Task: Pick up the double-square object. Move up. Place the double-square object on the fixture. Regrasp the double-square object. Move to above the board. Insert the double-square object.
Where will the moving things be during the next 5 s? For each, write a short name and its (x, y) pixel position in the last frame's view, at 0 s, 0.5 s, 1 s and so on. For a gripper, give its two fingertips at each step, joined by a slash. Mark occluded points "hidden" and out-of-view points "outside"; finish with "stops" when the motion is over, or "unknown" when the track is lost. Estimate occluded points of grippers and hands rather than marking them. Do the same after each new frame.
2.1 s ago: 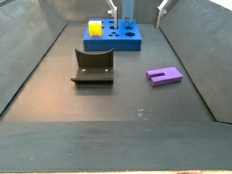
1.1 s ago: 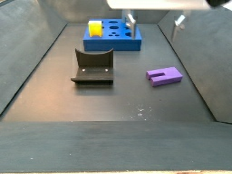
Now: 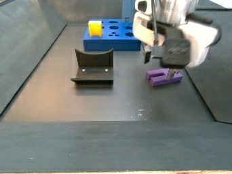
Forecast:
purple double-square block: (165, 76) (165, 76) (165, 76) (164, 76) (164, 75) (166, 75) (167, 72) (170, 64) (175, 53) (181, 37) (171, 32)
gripper: (147, 64)/(168, 78) (145, 69)/(158, 85) (144, 71)/(155, 87) (150, 72)/(161, 88) (153, 75)/(158, 83) (155, 74)/(160, 81) (156, 73)/(161, 80) (159, 62)/(164, 69) (161, 52)/(167, 58) (165, 36)/(172, 42) (167, 23)/(176, 28)

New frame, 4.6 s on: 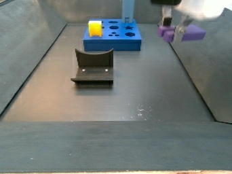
purple double-square block: (182, 33) (169, 32) (155, 31) (142, 29) (129, 23) (116, 16) (103, 13) (96, 20) (94, 32) (93, 53) (93, 62)
gripper: (166, 32)/(174, 38) (164, 25)/(173, 30) (146, 30)/(157, 34) (131, 34)/(143, 37) (116, 32)/(129, 34) (104, 24)/(119, 24) (94, 23)/(109, 22) (86, 23)/(101, 23) (87, 45)/(101, 45) (87, 64)/(99, 64) (78, 64)/(105, 64)

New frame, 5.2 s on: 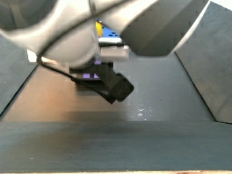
gripper: (76, 57)/(104, 58) (73, 40)/(103, 41) (73, 17)/(104, 17) (76, 6)/(106, 4) (76, 7)/(106, 5) (76, 7)/(107, 5) (76, 6)/(108, 5) (76, 5)/(109, 3) (76, 8)/(109, 5) (81, 32)/(110, 30) (82, 49)/(110, 47)

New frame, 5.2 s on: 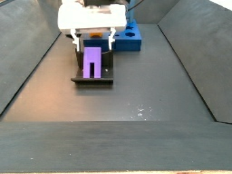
purple double-square block: (92, 62) (92, 62) (95, 58) (99, 45) (105, 26) (110, 8) (114, 1) hidden hidden hidden hidden
gripper: (83, 54)/(109, 53) (82, 59)/(108, 57) (91, 54)/(103, 54) (95, 37)/(108, 37) (99, 20)/(113, 20) outside outside outside outside outside outside

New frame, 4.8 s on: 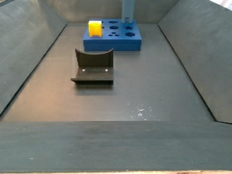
purple double-square block: hidden hidden hidden hidden hidden hidden hidden hidden (111, 0) (106, 3) (101, 7)
gripper: outside outside outside outside outside outside outside outside outside outside (95, 2)/(104, 1)

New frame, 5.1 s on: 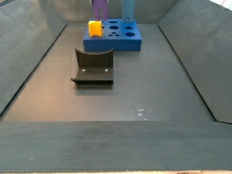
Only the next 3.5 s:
purple double-square block: (100, 8) (97, 11) (96, 11) (96, 12) (96, 13) (97, 14) stops
gripper: (94, 3)/(104, 2) (92, 7)/(101, 6) (92, 5)/(101, 6) (90, 8)/(99, 8) (90, 9)/(99, 9) (93, 10)/(102, 11) stops

